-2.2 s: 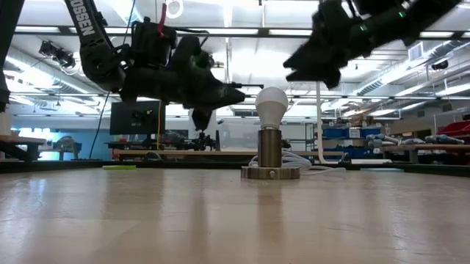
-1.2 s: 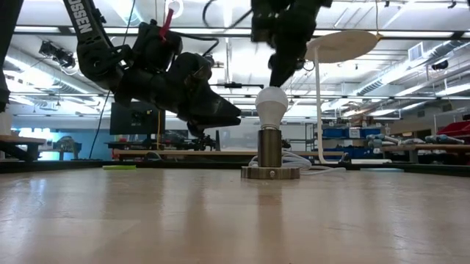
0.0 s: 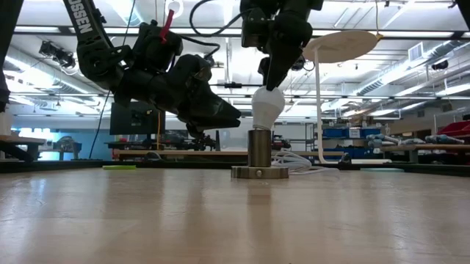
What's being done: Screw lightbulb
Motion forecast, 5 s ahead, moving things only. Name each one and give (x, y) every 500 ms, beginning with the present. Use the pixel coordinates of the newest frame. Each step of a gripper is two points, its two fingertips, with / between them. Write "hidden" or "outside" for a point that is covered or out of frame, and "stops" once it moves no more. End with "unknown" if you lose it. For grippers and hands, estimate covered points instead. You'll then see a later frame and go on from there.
white light bulb: (267, 108) (266, 109) (266, 109) (266, 109) (266, 109) (266, 108) (264, 103) (263, 98) (267, 97) (272, 98) (283, 96)
metal lamp socket with round base: (259, 158) (259, 158) (259, 158) (259, 158) (259, 158) (259, 158) (259, 158) (258, 158) (258, 158) (258, 158) (275, 158)
robot's left gripper: (240, 124)/(240, 116) (242, 118)/(242, 110) (242, 118)/(243, 110) (242, 118)/(242, 109) (241, 121)/(242, 112) (241, 121)/(242, 113) (241, 122)/(241, 113) (240, 124)/(241, 116) (240, 126)/(241, 118) (241, 146)/(244, 141) (263, 152)/(264, 149)
robot's right gripper: (268, 89)/(263, 98) (251, 68)/(247, 75) (269, 67)/(266, 77) (267, 77)/(263, 92) (268, 87)/(262, 103) (268, 93)/(260, 108) (268, 96)/(260, 107) (263, 83)/(256, 93) (268, 84)/(260, 92) (273, 85)/(264, 93) (289, 84)/(277, 94)

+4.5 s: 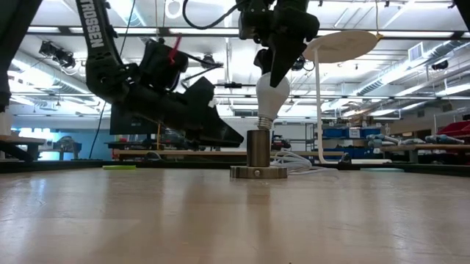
white light bulb: (272, 98) (283, 96) (286, 95) (286, 95) (286, 95) (289, 99) stops
metal lamp socket with round base: (258, 158) (275, 158) (282, 158) (283, 158) (283, 158) (285, 158) (288, 158) (285, 158) stops
robot's left gripper: (241, 146)/(244, 141) (263, 152)/(264, 149) (265, 150)/(266, 146) (265, 151)/(266, 147) (262, 156)/(264, 154) (261, 158)/(263, 155) (261, 159)/(263, 156) (261, 159)/(263, 156) (259, 162)/(261, 160) stops
robot's right gripper: (273, 85)/(264, 93) (289, 84)/(277, 94) (289, 81)/(276, 92) (289, 82)/(276, 93) (289, 84)/(277, 94) (289, 84)/(277, 95) (296, 94)/(282, 105) (287, 84)/(273, 96) (305, 77)/(282, 87) (307, 81)/(281, 88) (307, 88)/(281, 94)

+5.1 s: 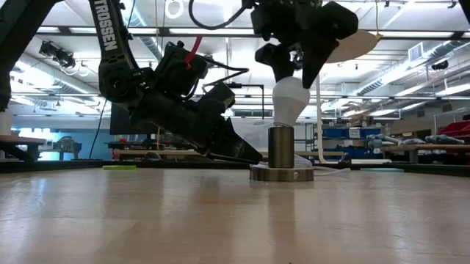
white light bulb: (289, 102) (289, 102) (290, 101) (291, 99) (291, 99) (292, 99) (294, 99) (295, 98) (303, 100) stops
metal lamp socket with round base: (281, 158) (279, 158) (284, 158) (290, 158) stops
robot's left gripper: (259, 162)/(261, 160) (259, 162)/(261, 160) (267, 155)/(270, 151) (275, 150)/(278, 146) (275, 150)/(278, 146) (274, 151)/(278, 147) (274, 152)/(277, 148) (274, 152)/(277, 148) (272, 154)/(276, 151) (272, 154)/(276, 151) (268, 161)/(272, 158)
robot's right gripper: (306, 87)/(282, 94) (304, 84)/(286, 93) (305, 76)/(288, 86) (307, 74)/(290, 85) (299, 73)/(283, 84) (303, 78)/(288, 88) (305, 77)/(291, 87) (308, 78)/(292, 86) (304, 70)/(290, 78) (299, 40)/(288, 50) (310, 55)/(310, 55)

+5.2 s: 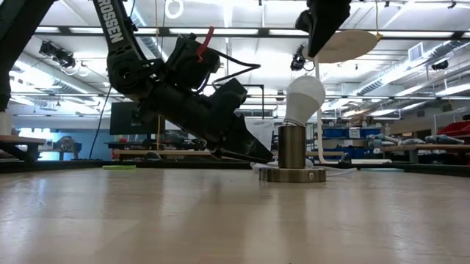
white light bulb: (303, 100) (303, 100) (303, 100) (302, 100) (301, 100) (299, 100) (295, 99) (293, 99) stops
robot's left gripper: (268, 161)/(271, 158) (268, 160)/(270, 159) (259, 164)/(260, 163) (259, 113)/(260, 111) (272, 85)/(272, 85) (276, 85)/(276, 85) (279, 77)/(279, 77) (273, 44)/(273, 44) (271, 70)/(271, 70) (286, 89)/(286, 89) (286, 90)/(286, 90)
robot's right gripper: (311, 55)/(311, 56) (320, 46)/(319, 46) (317, 46)/(317, 46) (324, 84)/(324, 84) (323, 95)/(324, 95) (317, 94)/(318, 95) (316, 92)/(316, 92) (311, 86)/(311, 86) (307, 81)/(307, 81) stops

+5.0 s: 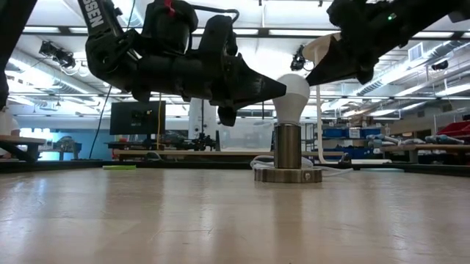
white light bulb: (291, 99) (295, 99) (297, 100) (291, 99) (286, 98) (283, 97) (277, 96) (271, 98) (271, 98) (268, 100) (265, 102)
metal lamp socket with round base: (288, 158) (288, 158) (287, 158) (282, 158) (277, 158) (275, 158) (273, 158) (271, 158) (268, 158) (262, 158) (257, 158)
robot's left gripper: (286, 90)/(286, 90) (286, 91)/(286, 90) (285, 93)/(285, 93) (285, 89)/(285, 89) (289, 78)/(289, 78) (288, 90)/(288, 89) (275, 98)/(276, 97) (270, 96)/(271, 95) (267, 93)/(267, 93) (256, 93)/(256, 93) (248, 103)/(248, 102)
robot's right gripper: (305, 83)/(305, 83) (302, 100)/(302, 100) (313, 101)/(313, 102) (302, 90)/(302, 91) (296, 89)/(296, 90) (287, 89)/(288, 89) (284, 83)/(284, 83) (282, 85)/(282, 85) stops

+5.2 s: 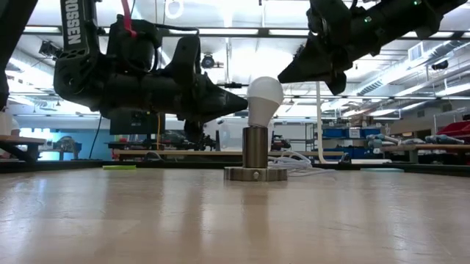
white light bulb: (264, 102) (265, 102) (265, 102) (265, 102) (266, 103) (265, 104) (264, 104) (266, 103) (270, 99) (275, 93) (278, 90)
metal lamp socket with round base: (256, 158) (256, 158) (256, 158) (256, 158) (256, 158) (261, 158) (261, 158) (263, 158) (263, 149) (262, 138) (261, 132)
robot's left gripper: (248, 105)/(248, 105) (248, 102)/(248, 102) (227, 114)/(227, 114) (240, 135)/(240, 135) (243, 148)/(244, 146) (245, 153)/(252, 150) (251, 143)/(259, 142) (264, 158)/(273, 158) (270, 156)/(277, 155) (273, 146)/(278, 142) (270, 125)/(274, 119)
robot's right gripper: (279, 79)/(279, 79) (287, 80)/(287, 81) (274, 38)/(279, 53) (271, 63)/(273, 79) (275, 80)/(272, 93) (271, 80)/(268, 93) (270, 80)/(266, 92) (271, 80)/(267, 92) (272, 80)/(267, 92) (280, 61)/(272, 72) (284, 52)/(275, 58)

